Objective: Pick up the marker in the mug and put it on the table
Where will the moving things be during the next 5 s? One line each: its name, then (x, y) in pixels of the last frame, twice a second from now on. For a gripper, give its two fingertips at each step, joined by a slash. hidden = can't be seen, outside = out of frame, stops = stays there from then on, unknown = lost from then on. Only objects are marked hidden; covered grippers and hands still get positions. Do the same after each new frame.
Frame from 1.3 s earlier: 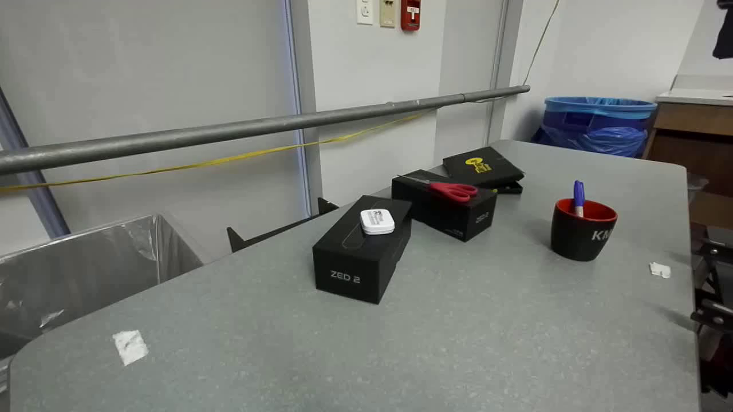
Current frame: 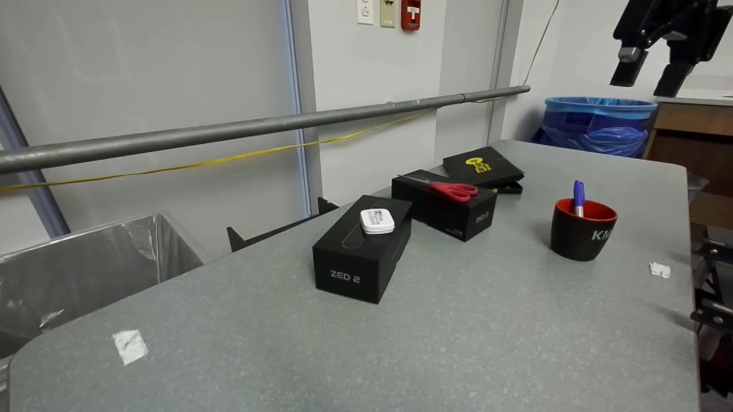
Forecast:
black robot gripper: (622, 85)/(664, 95) (622, 84)/(668, 93) (602, 97)/(648, 102) (589, 142)/(637, 140) (581, 169)/(628, 165) (573, 181)/(618, 178) (567, 193)/(606, 191) (573, 196)/(588, 196) (570, 191)/(580, 189) (566, 184)/(577, 183) (562, 177)/(573, 177)

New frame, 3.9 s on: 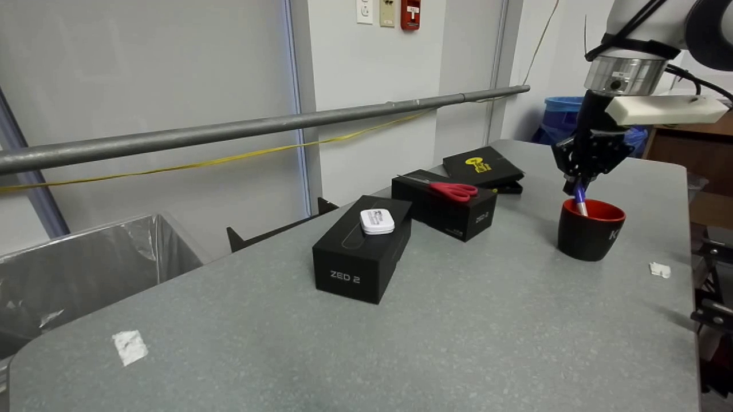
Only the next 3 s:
blue-capped marker: (584, 214) (584, 209) (583, 205) (581, 203) (554, 242) (539, 259) (537, 260)
black robot gripper: (570, 192)/(581, 190) (566, 185)/(577, 184) (563, 178)/(574, 178) (557, 175)/(568, 176) (526, 217)/(537, 216) (500, 232)/(521, 230) (486, 229)/(519, 226)

